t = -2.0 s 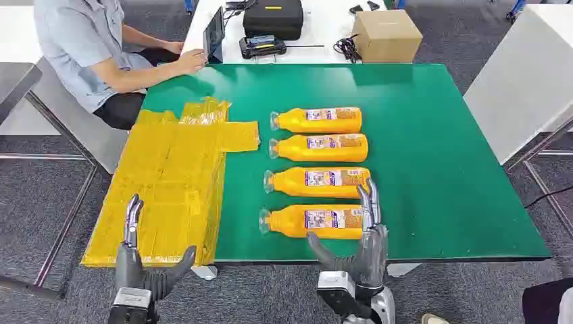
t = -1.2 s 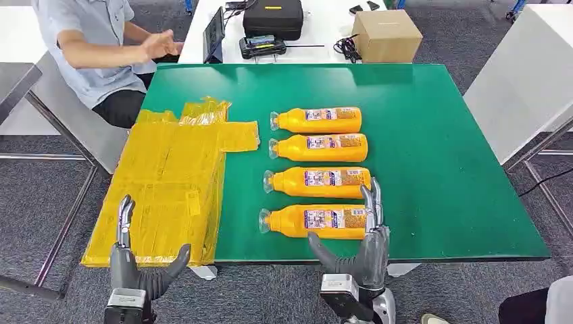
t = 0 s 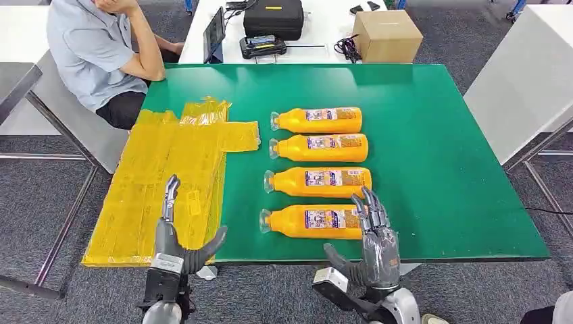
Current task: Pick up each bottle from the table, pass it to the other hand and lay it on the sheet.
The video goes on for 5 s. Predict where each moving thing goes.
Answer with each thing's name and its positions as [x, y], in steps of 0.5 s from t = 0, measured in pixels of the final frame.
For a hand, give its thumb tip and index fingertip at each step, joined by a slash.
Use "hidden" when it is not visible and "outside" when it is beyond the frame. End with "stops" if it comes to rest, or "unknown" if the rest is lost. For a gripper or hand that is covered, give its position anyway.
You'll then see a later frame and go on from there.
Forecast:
orange detergent bottle: [318, 221] [318, 221] [318, 221] [319, 219] [319, 218] [320, 218] [318, 217] [311, 212] [304, 209] [282, 204] [255, 209]
left robot hand: [224, 227]/[175, 176] [259, 235]/[218, 176] [272, 240]/[235, 179] [275, 241]/[238, 179] [275, 241]/[238, 180] [273, 241]/[236, 180] [268, 238]/[231, 180] [258, 231]/[219, 179] [260, 234]/[229, 186] [272, 241]/[247, 195] [269, 233]/[243, 188]
right robot hand: [327, 245]/[354, 196] [351, 249]/[360, 200] [340, 250]/[343, 200] [333, 249]/[332, 199] [332, 246]/[331, 200] [333, 242]/[331, 201] [331, 240]/[330, 202] [324, 241]/[327, 201] [316, 241]/[321, 199] [296, 235]/[300, 192] [275, 240]/[275, 195]

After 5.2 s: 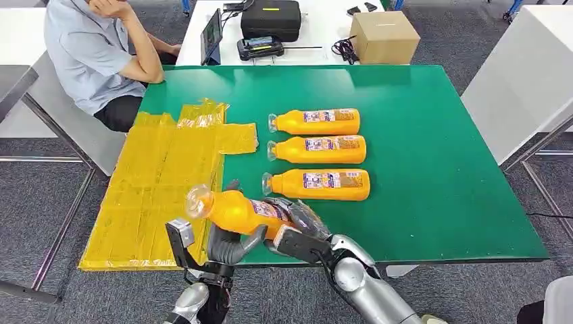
orange detergent bottle: [245, 215] [244, 215] [241, 216] [239, 214] [206, 205] [158, 195] [150, 200] [160, 198] [167, 187] [176, 186] [182, 193]
left robot hand: [264, 226]/[236, 181] [257, 221]/[242, 183] [256, 223]/[242, 191] [258, 223]/[240, 189] [228, 220]/[215, 182] [180, 217]/[179, 175] [172, 219]/[174, 181] [180, 217]/[185, 178] [187, 208]/[191, 172] [197, 210]/[201, 175] [213, 214]/[221, 172]
right robot hand: [268, 245]/[267, 200] [262, 245]/[262, 200] [260, 246]/[266, 202] [264, 250]/[268, 195] [275, 252]/[281, 192] [284, 252]/[300, 195] stops
person's right hand: [99, 2]/[90, 4] [107, 2]/[97, 3] stops

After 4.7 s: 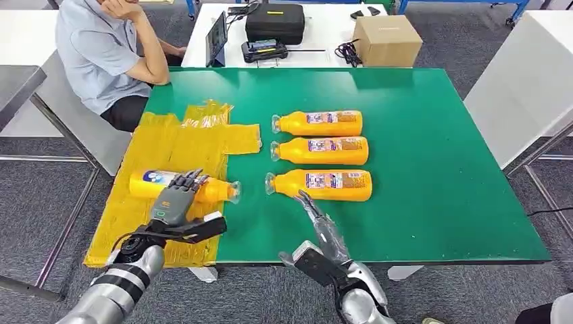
orange detergent bottle: [182, 188] [183, 196] [183, 196] [183, 196] [183, 196] [182, 180] [182, 131] [182, 102] stops
orange detergent bottle: [319, 183] [319, 183] [319, 183] [319, 183] [323, 206] [325, 212] [325, 211] [325, 210] [326, 209] [327, 208] [330, 204]
left robot hand: [202, 213]/[206, 177] [220, 215]/[231, 169] [248, 221]/[260, 172] [281, 238]/[269, 175] [277, 230]/[244, 167] [267, 220]/[224, 166] [271, 223]/[229, 172] [275, 226]/[236, 176] [280, 230]/[245, 176] [285, 233]/[252, 176] [286, 232]/[252, 175]
right robot hand: [281, 255]/[296, 195] [284, 257]/[299, 197] [289, 256]/[310, 197] [304, 238]/[333, 179] [319, 230]/[349, 176] [331, 235]/[348, 184] [337, 234]/[348, 183] [340, 232]/[345, 183] [336, 231]/[338, 183] [334, 229]/[334, 184] [341, 226]/[341, 186]
person's right hand: [112, 4]/[101, 5] [107, 2]/[97, 3] [105, 2]/[94, 4] [251, 149]/[260, 156] [278, 196]/[281, 210] [259, 159]/[259, 186] [215, 87]/[218, 107] [183, 45]/[187, 60] [167, 51]/[172, 62] [154, 57]/[160, 65] [155, 58]/[161, 66]

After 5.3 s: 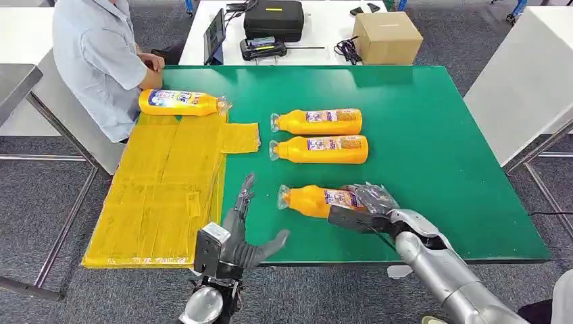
orange detergent bottle: [332, 202] [295, 191] [279, 189] [266, 194] [256, 202] [249, 203] [239, 198] [239, 198] [236, 197] [220, 193] [205, 191]
left robot hand: [286, 232]/[252, 175] [248, 209]/[218, 183] [268, 213]/[236, 178] [275, 217]/[246, 181] [272, 221]/[250, 188] [269, 216]/[257, 190] [263, 204]/[251, 185] [265, 203]/[251, 185] [257, 206]/[246, 183] [234, 209]/[231, 175] [213, 212]/[218, 170]
right robot hand: [345, 224]/[346, 187] [306, 221]/[310, 180] [291, 220]/[294, 180] [278, 227]/[281, 184] [268, 237]/[271, 191] [261, 236]/[265, 192] [252, 242]/[254, 186] [254, 249]/[257, 189] [259, 253]/[262, 192] [265, 253]/[264, 191] [270, 253]/[266, 191]

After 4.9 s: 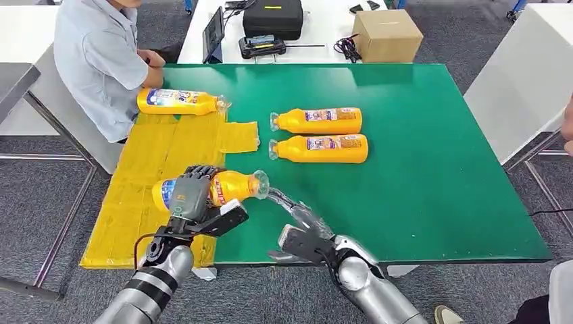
orange detergent bottle: [208, 190] [193, 194] [186, 193] [193, 187] stops
orange detergent bottle: [320, 149] [320, 149] [320, 149] [320, 149] [320, 149] [320, 149] [320, 149] [320, 149] [323, 156] [338, 194] [338, 206]
left robot hand: [215, 211]/[219, 168] [206, 215]/[210, 175] [202, 214]/[206, 177] [205, 207]/[209, 172] [208, 205]/[213, 171] [212, 212]/[220, 174] [223, 216]/[238, 174] [242, 232]/[258, 186] [265, 242]/[247, 189] [262, 232]/[218, 175] [261, 230]/[214, 175]
right robot hand: [270, 253]/[266, 191] [269, 253]/[265, 193] [268, 254]/[264, 194] [270, 255]/[265, 195] [273, 256]/[269, 197] [276, 260]/[275, 201] [283, 260]/[286, 200] [311, 240]/[337, 178] [353, 217]/[402, 171] [366, 217]/[395, 172] [364, 226]/[380, 178]
person's right hand: [156, 56]/[162, 64] [156, 56]/[162, 64] [156, 57]/[162, 65] [157, 59]/[163, 67] [157, 59]/[164, 67] [157, 58]/[163, 66] [157, 57]/[163, 65] [152, 33]/[150, 32] [283, 129]/[281, 142] [304, 193]/[295, 206] [277, 184]/[279, 199]
second person's hand: [567, 149]/[561, 132] [537, 154]/[531, 137] [525, 157]/[518, 141] [539, 158]/[532, 142] [548, 158]/[540, 142] outside outside outside outside outside outside

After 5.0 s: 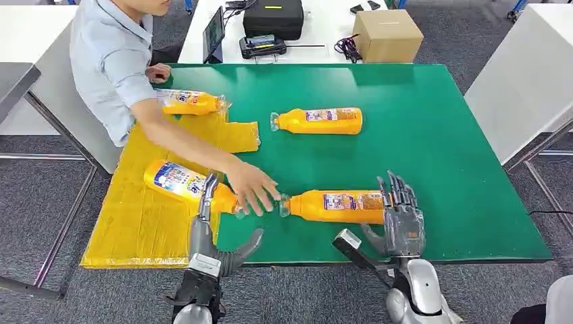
orange detergent bottle: [194, 187] [184, 173] [171, 139] stops
orange detergent bottle: [338, 206] [338, 205] [339, 205] [339, 205] [339, 205] [339, 205] [344, 198] [347, 193] [315, 190] [275, 186] [253, 194]
left robot hand: [261, 230]/[214, 175] [264, 233]/[220, 175] [269, 236]/[228, 177] [272, 239]/[234, 179] [273, 241]/[237, 181] [275, 243]/[240, 182] [276, 250]/[243, 188] [279, 253]/[248, 190] [279, 244]/[252, 189] [277, 232]/[255, 188] [273, 220]/[245, 184]
right robot hand: [364, 226]/[380, 178] [350, 236]/[355, 183] [339, 234]/[341, 184] [335, 228]/[338, 179] [337, 226]/[342, 177] [345, 227]/[350, 180] [351, 221]/[357, 182] [357, 214]/[362, 182] [328, 216]/[333, 181] [291, 220]/[296, 179] [276, 229]/[278, 186]
person's right hand: [277, 184]/[279, 199] [218, 174]/[209, 189] [200, 115]/[198, 127] [164, 43]/[168, 48] outside outside outside outside outside outside outside
person's left hand: [160, 81]/[168, 76] [159, 81]/[167, 76] [159, 80]/[167, 76] [159, 80]/[167, 76] [150, 87]/[153, 87] [136, 97]/[131, 105] [139, 101]/[134, 110] outside outside [152, 85]/[148, 89] [152, 84]/[148, 89]

